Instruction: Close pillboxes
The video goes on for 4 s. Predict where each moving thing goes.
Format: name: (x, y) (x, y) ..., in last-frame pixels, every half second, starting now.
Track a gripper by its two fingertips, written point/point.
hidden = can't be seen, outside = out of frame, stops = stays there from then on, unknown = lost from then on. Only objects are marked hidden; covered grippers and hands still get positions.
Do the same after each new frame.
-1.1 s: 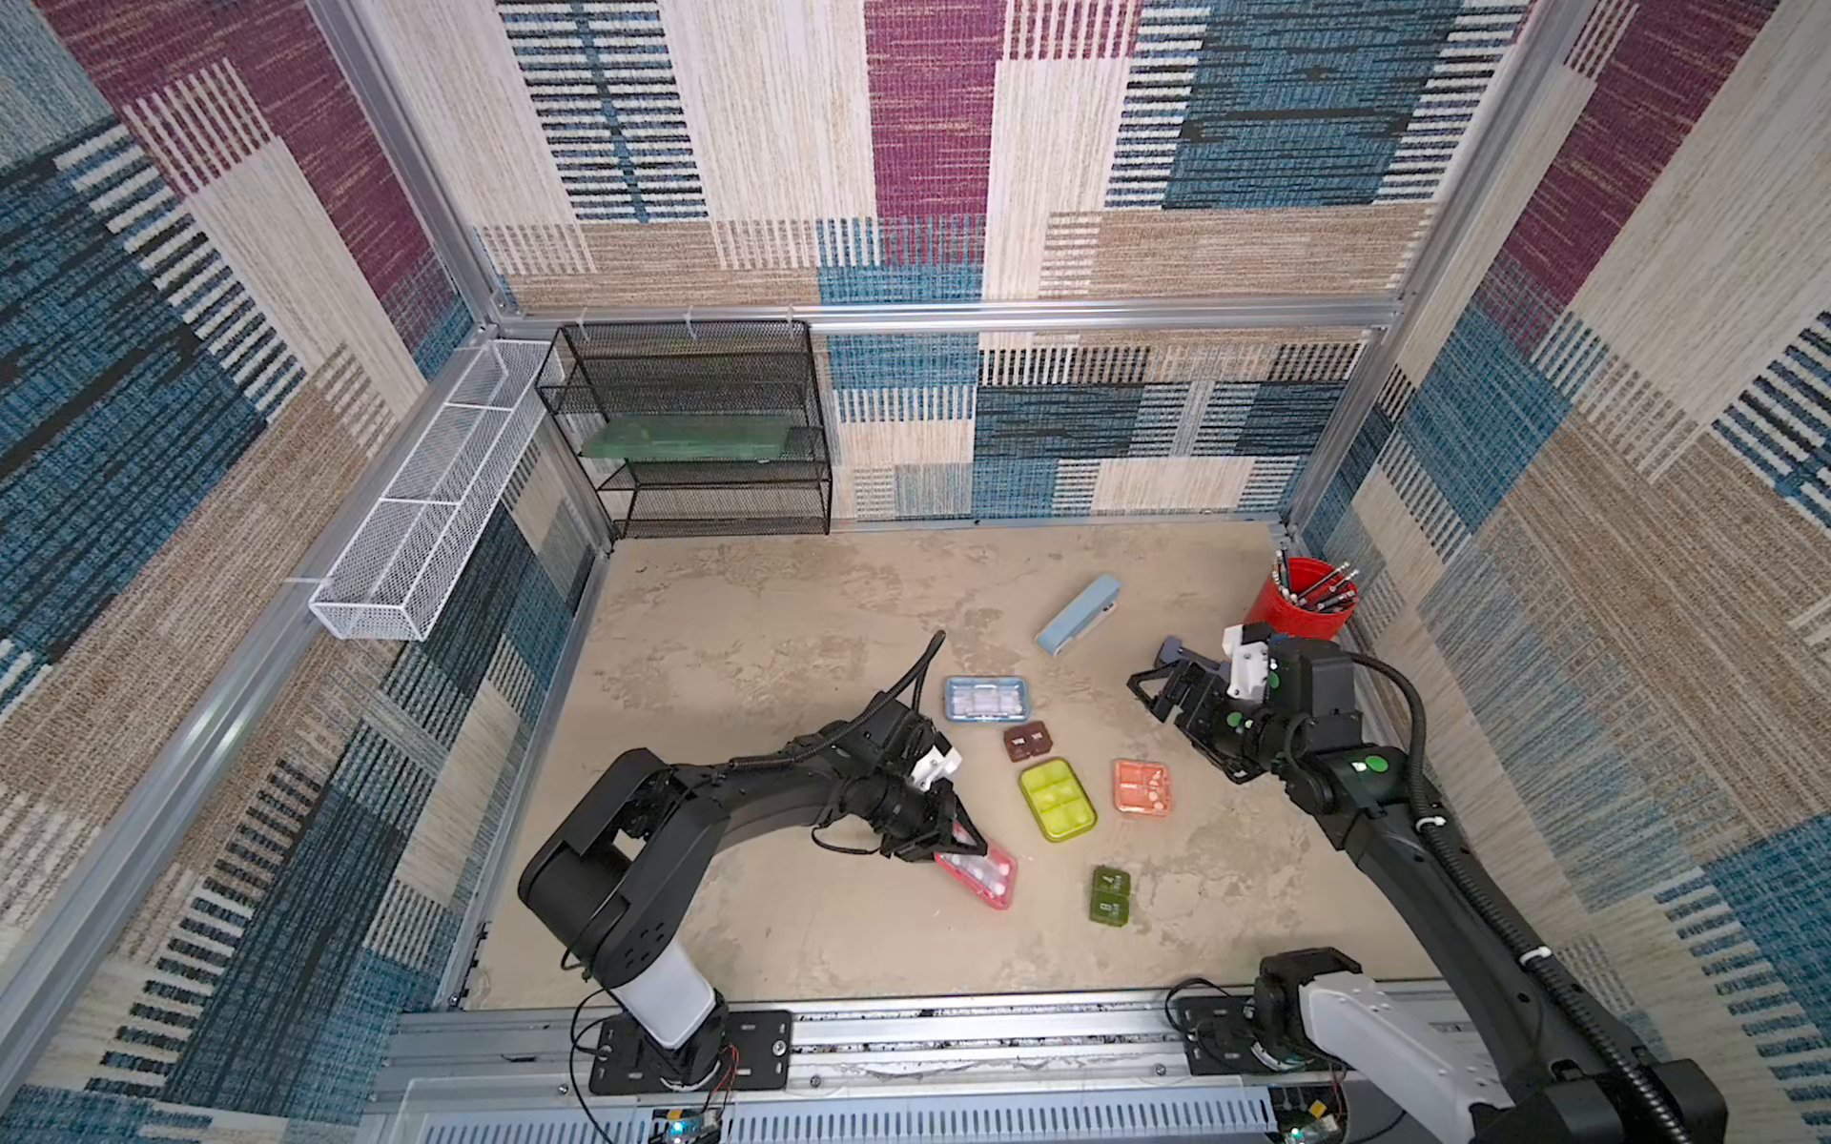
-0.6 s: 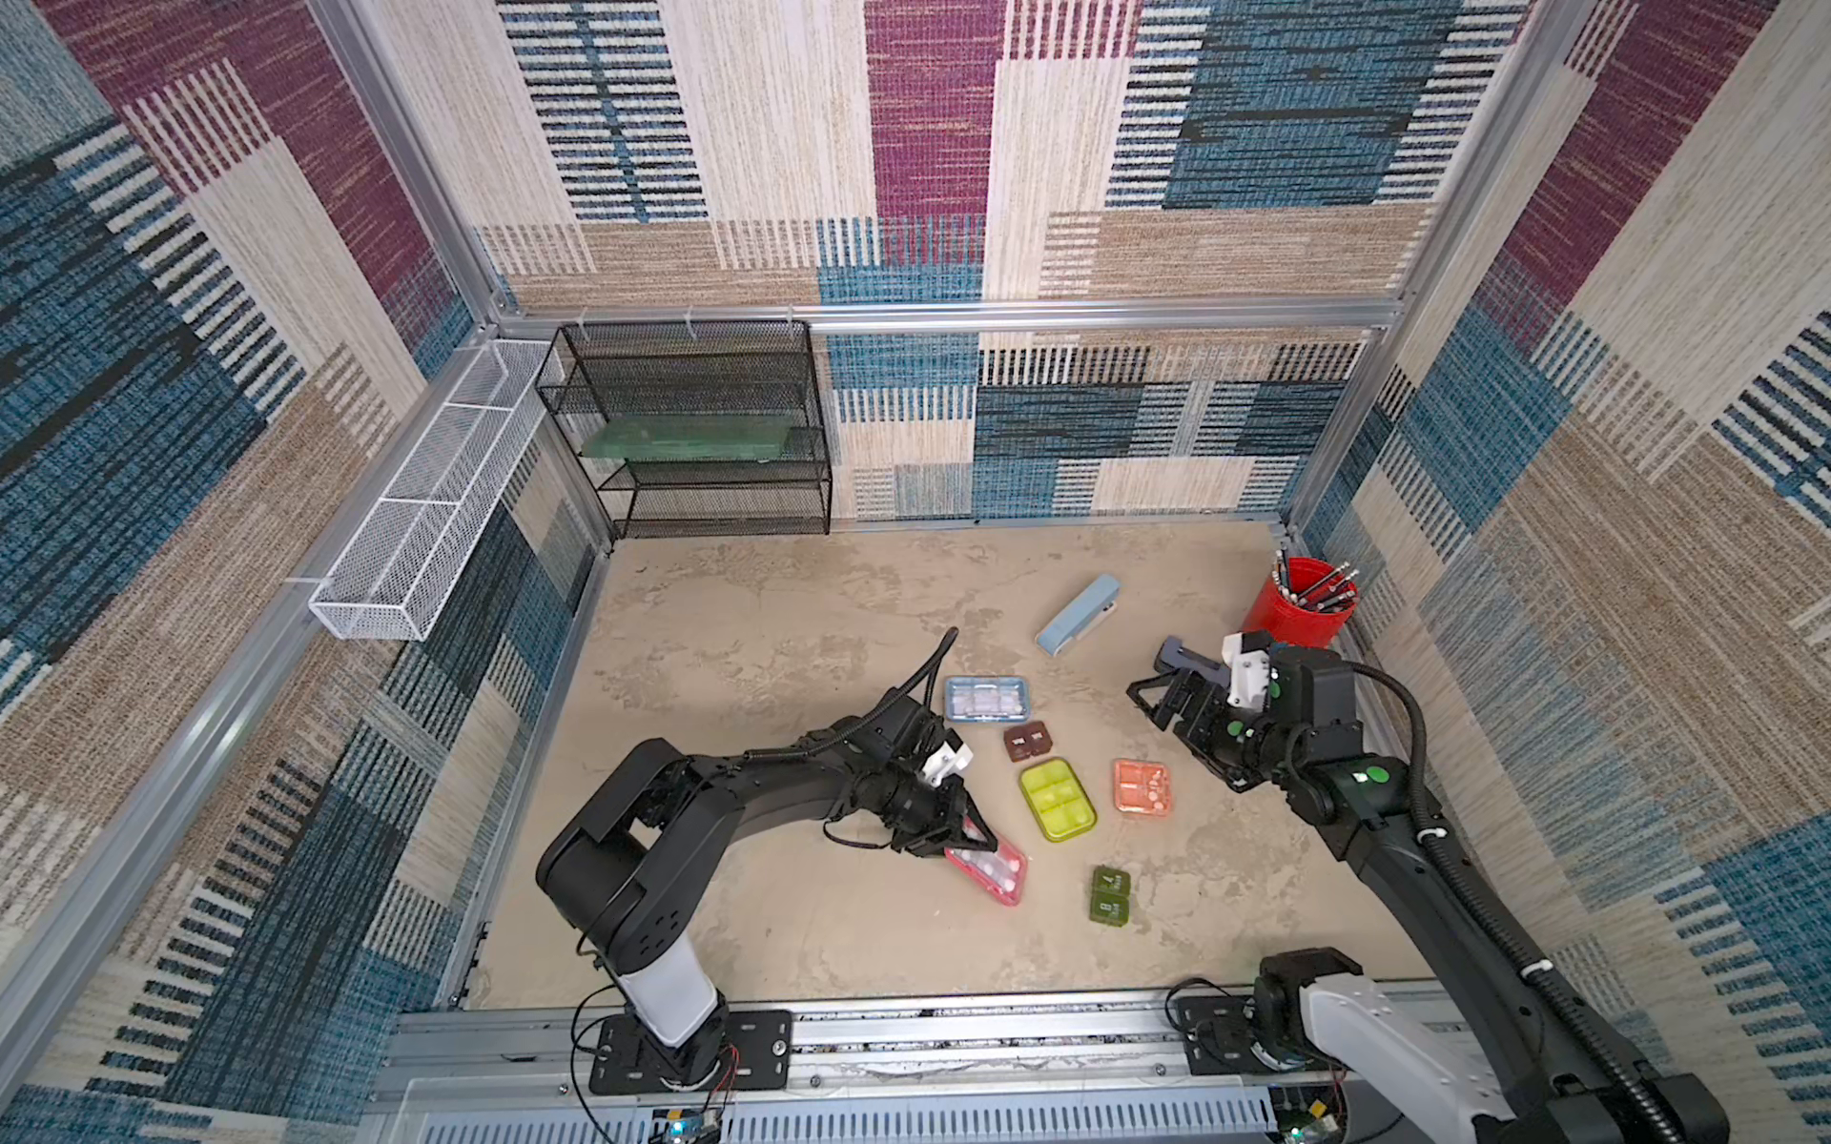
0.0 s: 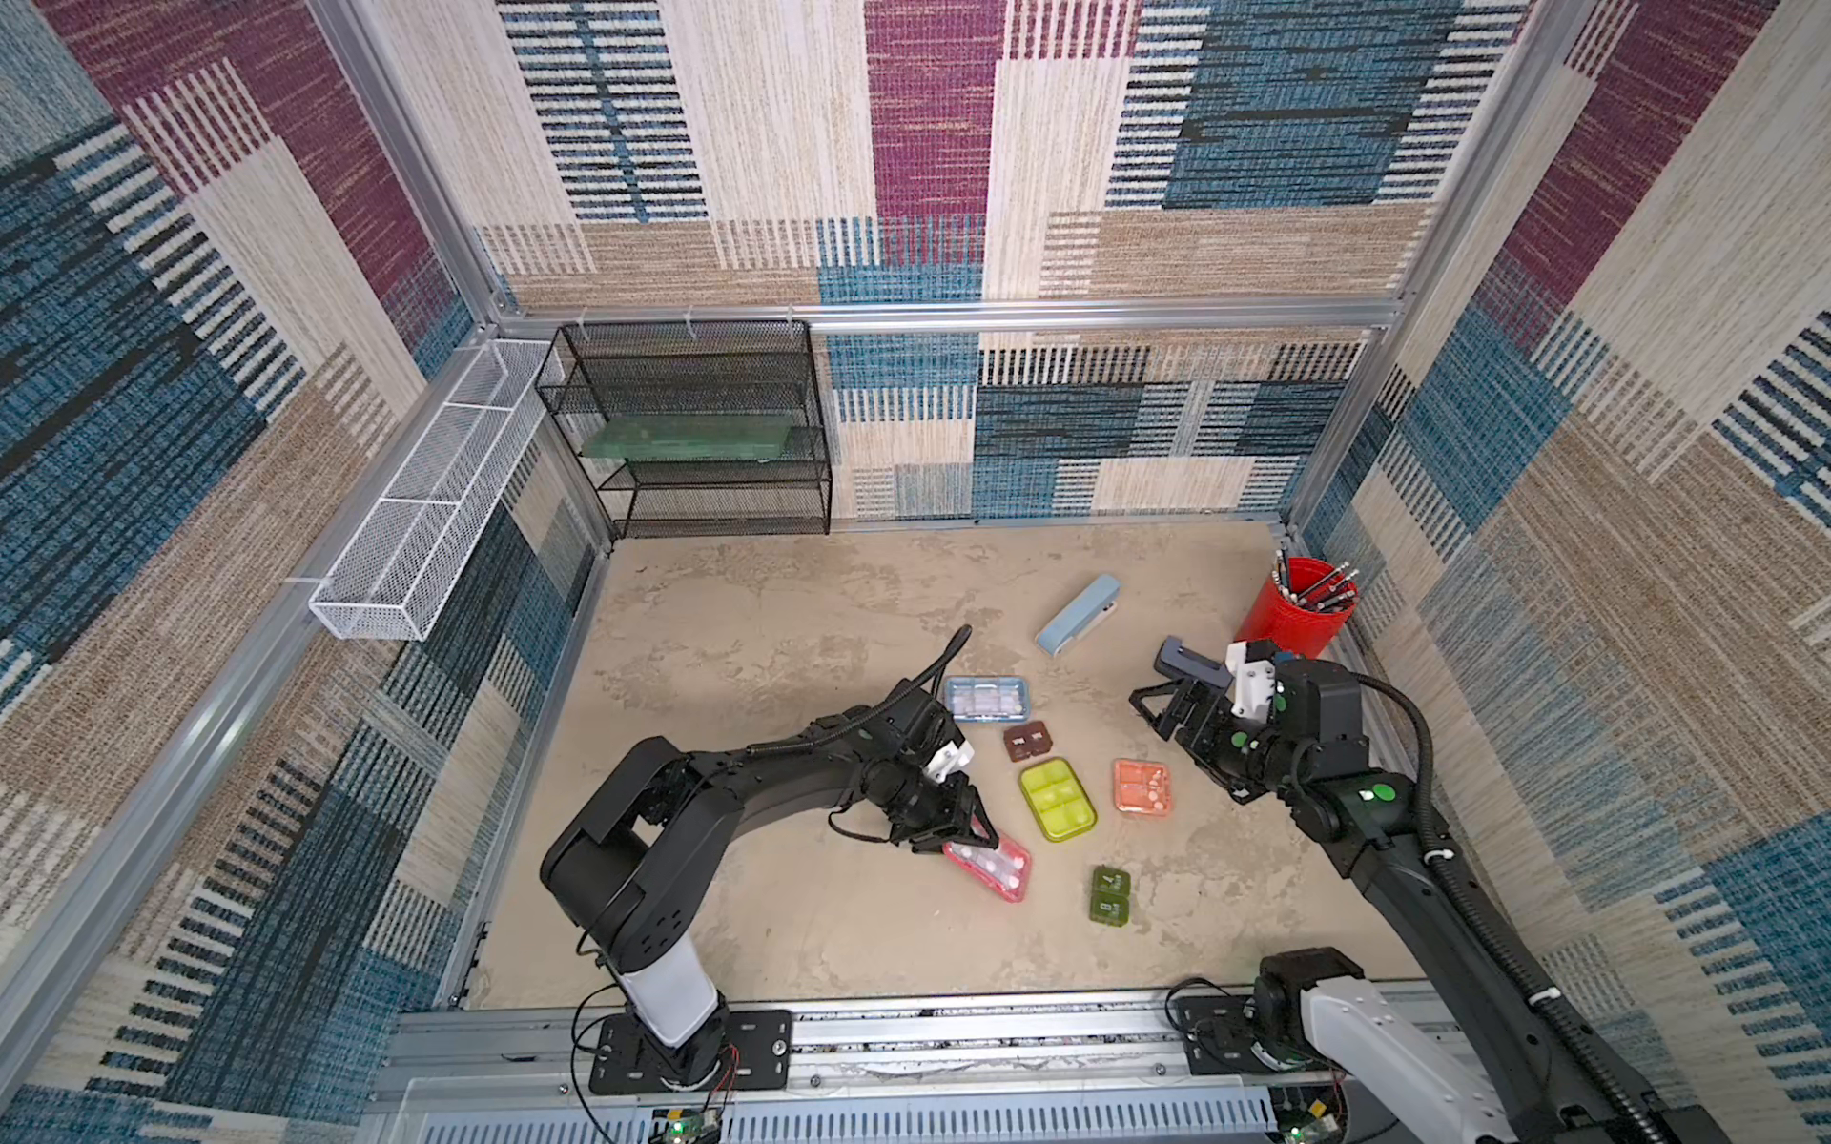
robot's left gripper: (972, 851)/(997, 844) (916, 829)/(966, 831) (868, 752)/(924, 756) (794, 744)/(854, 745) (730, 747)/(800, 739) (682, 745)/(748, 728) (689, 706)/(752, 700) (690, 694)/(759, 689) (693, 691)/(761, 687)
robot's right gripper: (1133, 696)/(1176, 733) (1132, 694)/(1173, 731) (1134, 663)/(1181, 694) (1157, 648)/(1217, 668) (1164, 664)/(1233, 665) (1181, 661)/(1246, 664) stops

